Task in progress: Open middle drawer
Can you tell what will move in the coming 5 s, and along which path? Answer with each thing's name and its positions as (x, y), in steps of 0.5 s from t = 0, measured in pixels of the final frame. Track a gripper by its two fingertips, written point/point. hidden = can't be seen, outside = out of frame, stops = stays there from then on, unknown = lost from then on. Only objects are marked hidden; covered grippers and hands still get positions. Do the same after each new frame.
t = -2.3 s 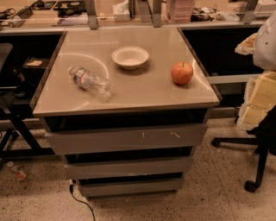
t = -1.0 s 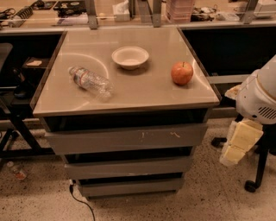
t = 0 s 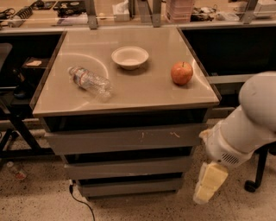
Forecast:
robot gripper: (200, 135)/(199, 201) (191, 149)/(190, 213) (182, 155)/(176, 213) (174, 157)/(165, 208) (172, 157)/(162, 204) (170, 156)/(159, 199) (168, 155)/(157, 196) (167, 153)/(155, 193) (166, 152)/(154, 190) (164, 152)/(152, 190) (163, 153)/(152, 191)

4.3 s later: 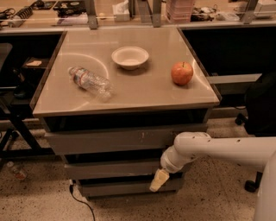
gray drawer: (127, 139) (127, 139) (127, 139) (127, 139) (127, 139) (127, 139) (127, 139) (127, 139) (127, 139) (127, 141) (128, 148)
robot gripper: (164, 151)/(153, 189) (163, 153)/(152, 191) (164, 156)/(154, 195) (167, 160)/(157, 202) (167, 161)/(157, 204) (164, 158)/(154, 199) (161, 156)/(150, 194) (158, 155)/(147, 192) (157, 157)/(147, 194) (157, 160)/(148, 196) (162, 166)/(153, 205)

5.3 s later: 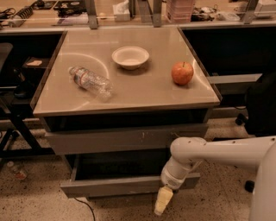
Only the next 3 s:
gray drawer: (129, 155) (129, 160) (129, 160) (129, 160) (129, 165) (130, 171) (130, 178)
robot gripper: (167, 172)/(158, 213) (171, 177)/(161, 219) (169, 174)/(160, 215) (169, 176)/(159, 216) (171, 180)/(162, 217) (176, 186)/(167, 219) (180, 192)/(172, 219)

